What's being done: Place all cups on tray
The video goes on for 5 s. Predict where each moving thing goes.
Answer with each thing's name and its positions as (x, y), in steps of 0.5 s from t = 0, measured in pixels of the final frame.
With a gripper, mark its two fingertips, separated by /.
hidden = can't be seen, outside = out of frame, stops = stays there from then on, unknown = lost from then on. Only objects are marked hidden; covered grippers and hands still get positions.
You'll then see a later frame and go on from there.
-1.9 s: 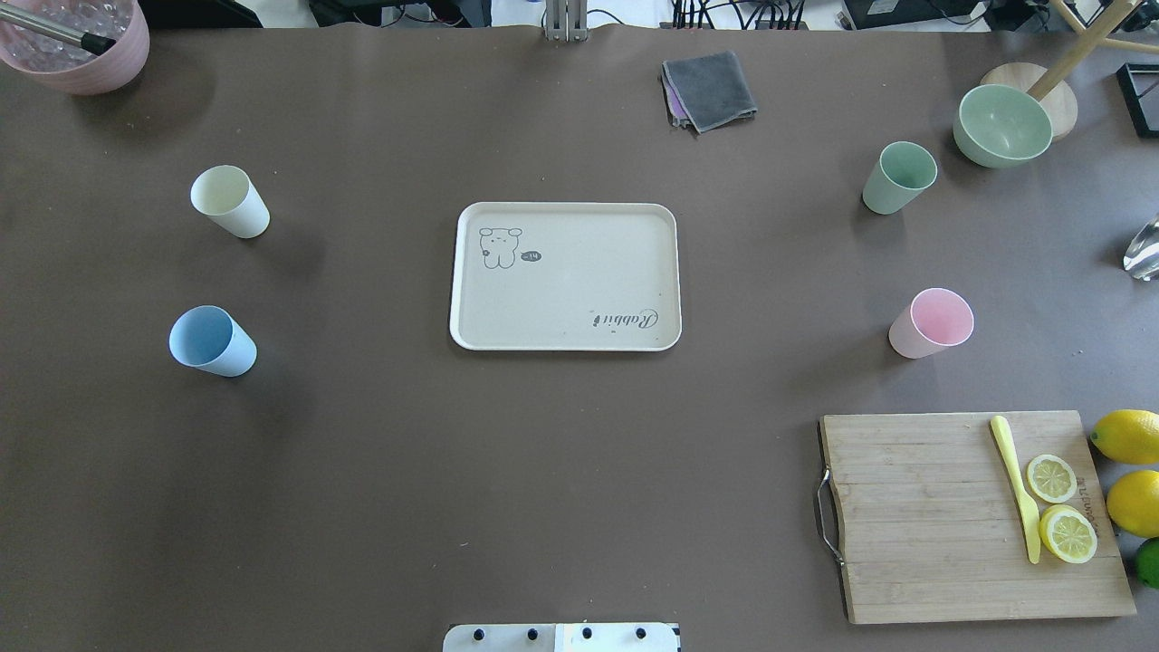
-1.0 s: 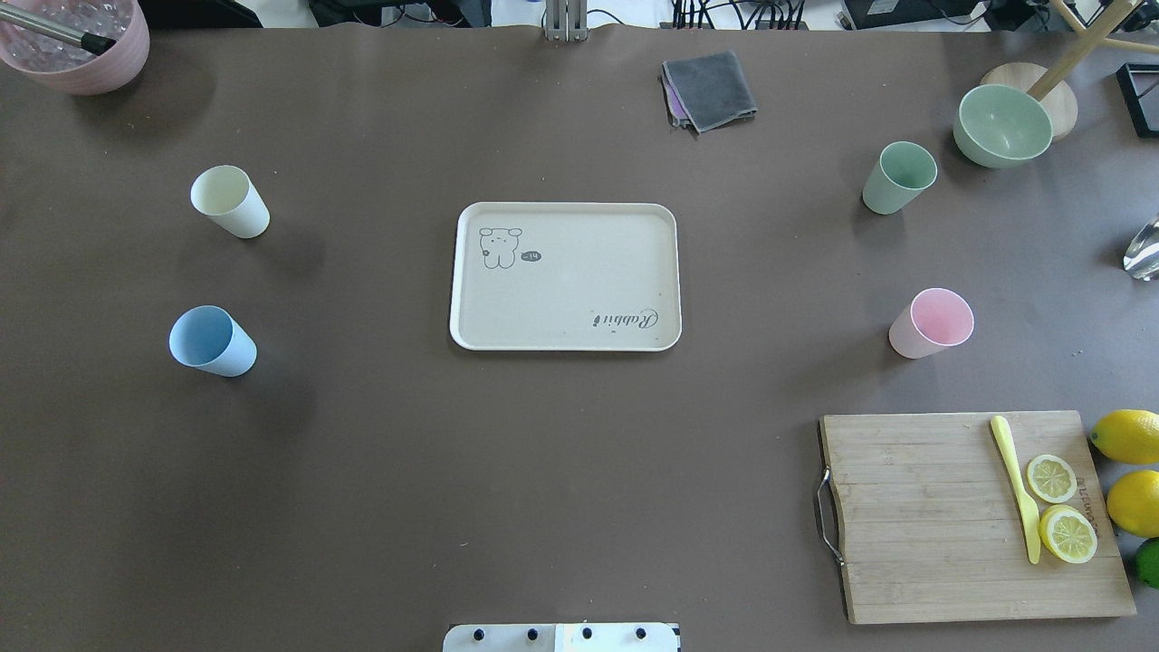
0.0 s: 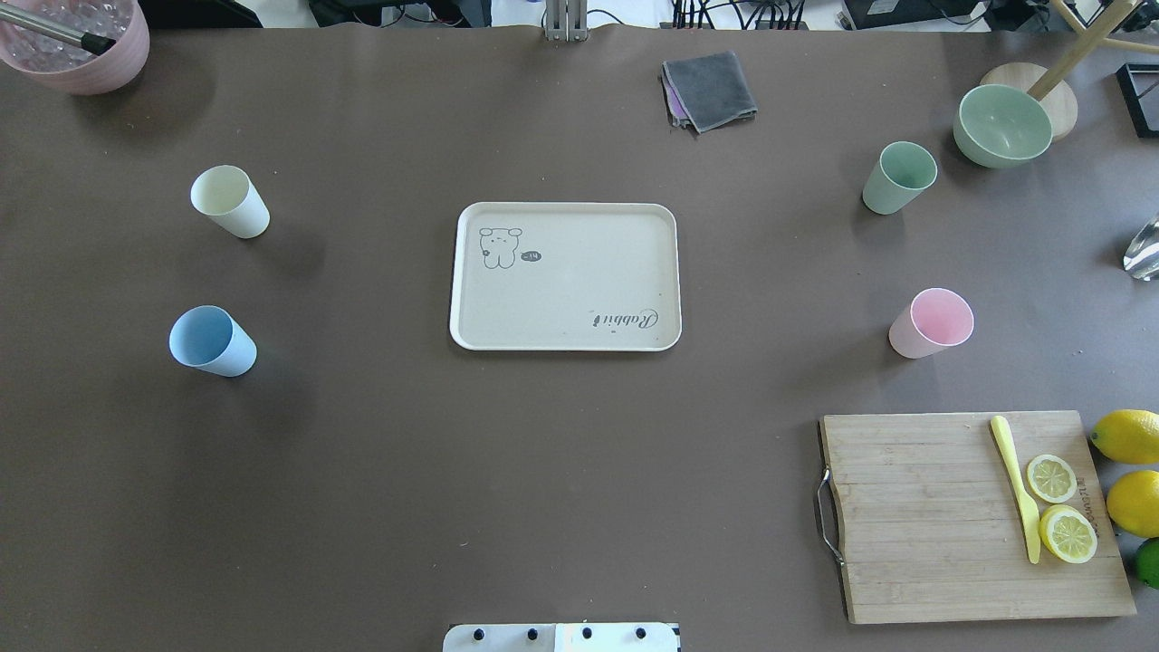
cream cup: (230, 201) (230, 201) (230, 201) (230, 201) (230, 201) (230, 201) (235, 199) (385, 189) (432, 200) (468, 214) (497, 225)
robot's left gripper: outside outside outside/(20, 136) (97, 162)/(153, 170) (150, 178)/(197, 183) (187, 192)/(217, 196) (229, 184)/(230, 184) (355, 184)/(357, 184) (458, 217)/(460, 217) (469, 216)/(470, 215) (468, 220)/(471, 219)
robot's right gripper: outside outside (1076, 154)/(1153, 147) (991, 169)/(1062, 166) (983, 172)/(1052, 169) (982, 173)/(1052, 169) (983, 173)/(1052, 170) (983, 175)/(1053, 172) (977, 180)/(1047, 177) stops

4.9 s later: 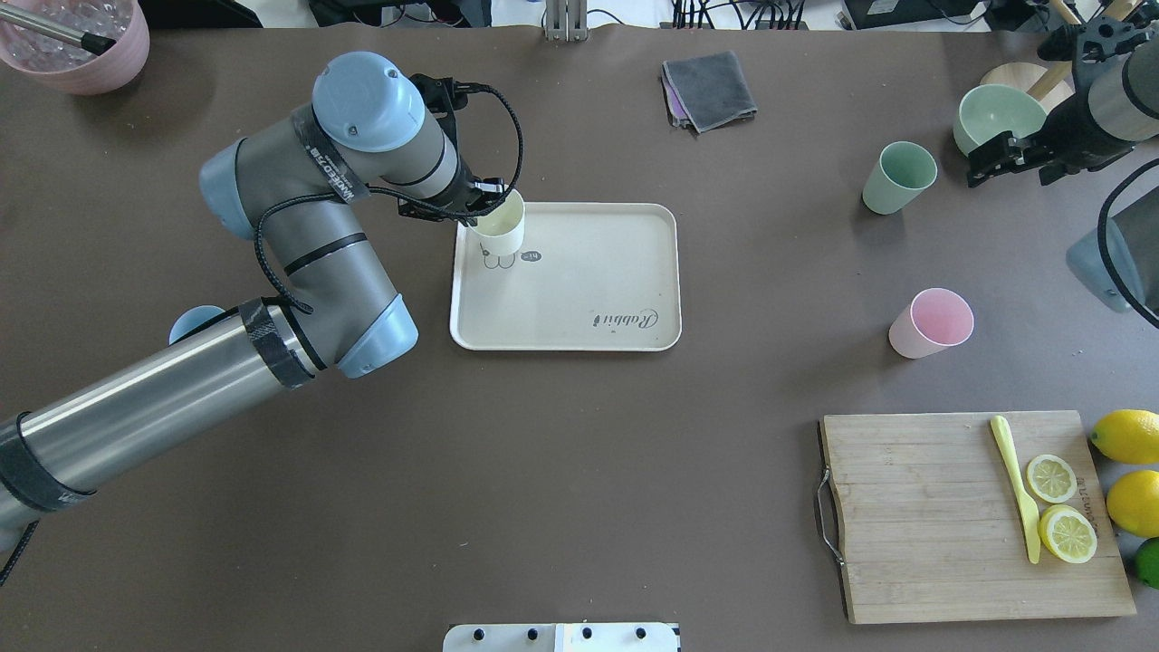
green cup: (898, 177) (898, 177) (898, 177) (898, 177) (898, 177) (877, 162) (782, 147) (719, 178) (656, 210) (645, 214) (645, 214)
robot's left gripper: (468, 217)/(470, 217) (442, 209)/(495, 204) (342, 165)/(407, 170) (323, 163)/(388, 169) (323, 163)/(388, 168) (322, 162)/(387, 167) (305, 150)/(370, 157) (300, 150)/(365, 158) (300, 150)/(365, 158) (266, 144)/(331, 153) (160, 197)/(225, 212)
robot's right gripper: (972, 181)/(1041, 178) (963, 178)/(1032, 176) (934, 158)/(999, 155) (915, 150)/(973, 147) (915, 169)/(937, 168) (908, 157)/(910, 157) (807, 148)/(809, 148) (683, 189)/(685, 190) (661, 210)/(674, 214) (663, 161)/(728, 178) (791, 123)/(862, 131)

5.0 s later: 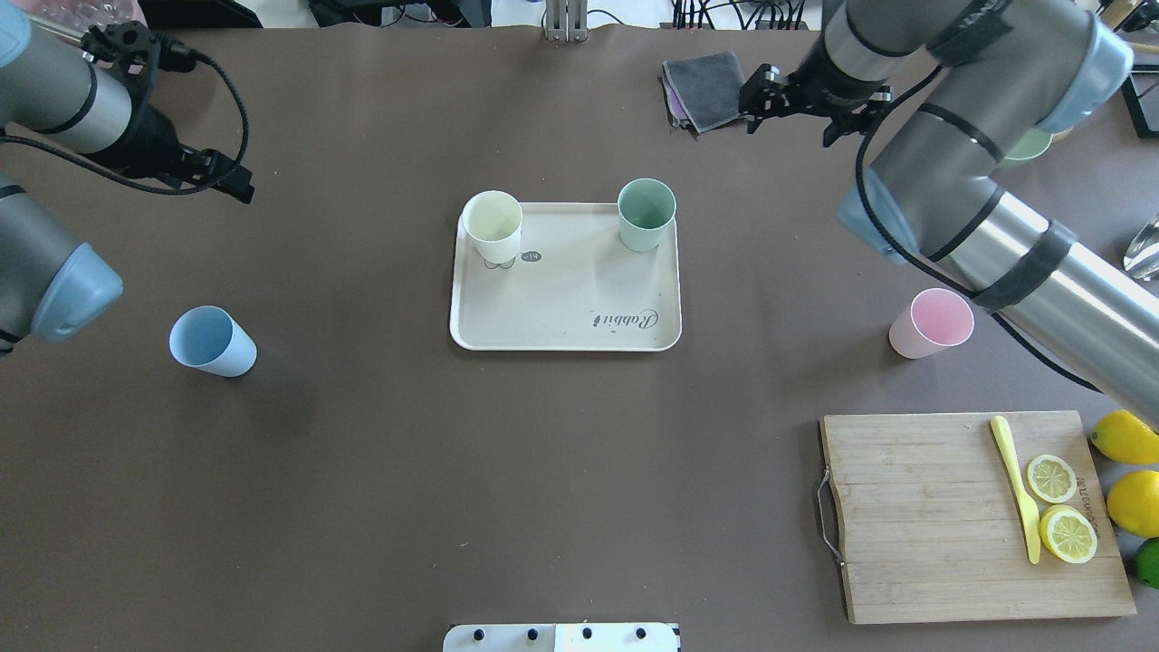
blue cup: (214, 340) (214, 340) (227, 333) (265, 312) (303, 292) (395, 283) (436, 287) (478, 292) (493, 293) stops
robot's left gripper: (152, 204)/(217, 219) (112, 263)/(177, 278) (146, 313)/(206, 326) (179, 327)/(205, 334) (254, 294)/(256, 294) (376, 275)/(378, 275) (453, 287)/(455, 287) (469, 281)/(473, 282) (419, 231)/(476, 233) (277, 140)/(347, 148) (220, 122)/(290, 134)
robot's right gripper: (803, 122)/(874, 130) (868, 125)/(942, 128) (877, 131)/(951, 134) (881, 135)/(955, 137) (913, 159)/(987, 158) (978, 202)/(1052, 196) (992, 221)/(1064, 215) (994, 224)/(1066, 219) (1013, 244)/(1086, 239) (1003, 295)/(1073, 294) (951, 328)/(1017, 329)

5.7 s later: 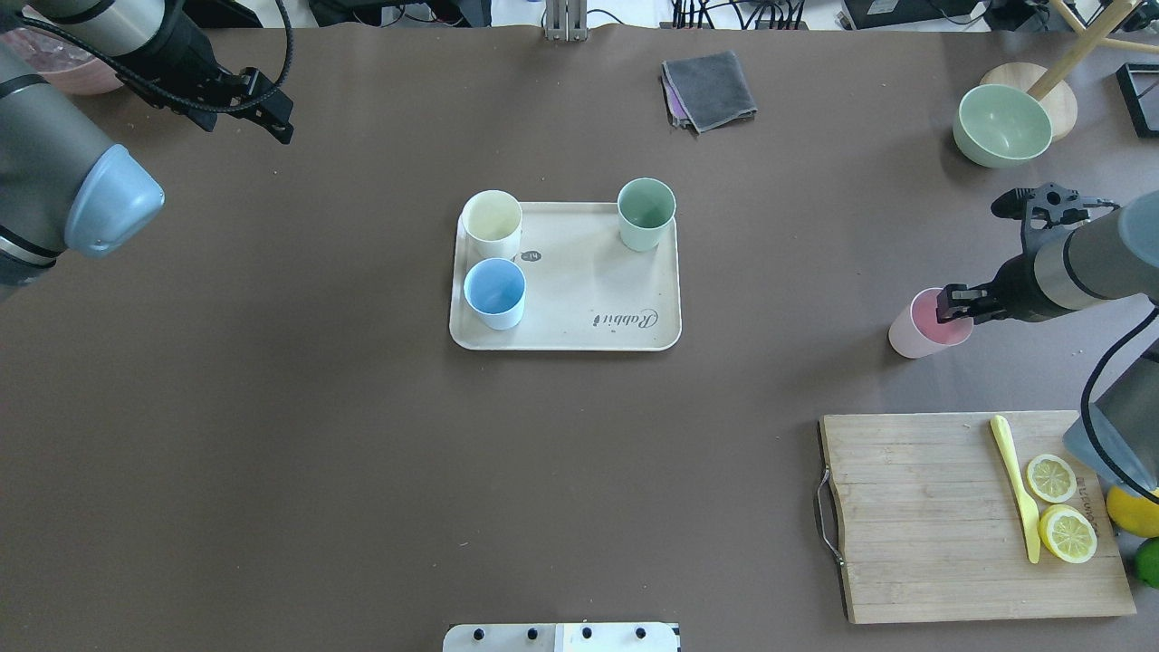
pink cup: (931, 322) (841, 286) (742, 277) (639, 283) (644, 291) stops
robot's left gripper: (215, 125)/(285, 138) (215, 126)/(285, 138) (215, 126)/(285, 139) (216, 128)/(285, 140) (216, 128)/(285, 140) (162, 115)/(233, 128) outside/(59, 116) outside outside outside outside
robot's right gripper: (941, 313)/(957, 314) (881, 285)/(883, 285) (734, 280)/(737, 280) (665, 283)/(668, 284) (637, 265)/(688, 278) (729, 197)/(800, 211) (1027, 167)/(1101, 163) outside outside outside outside

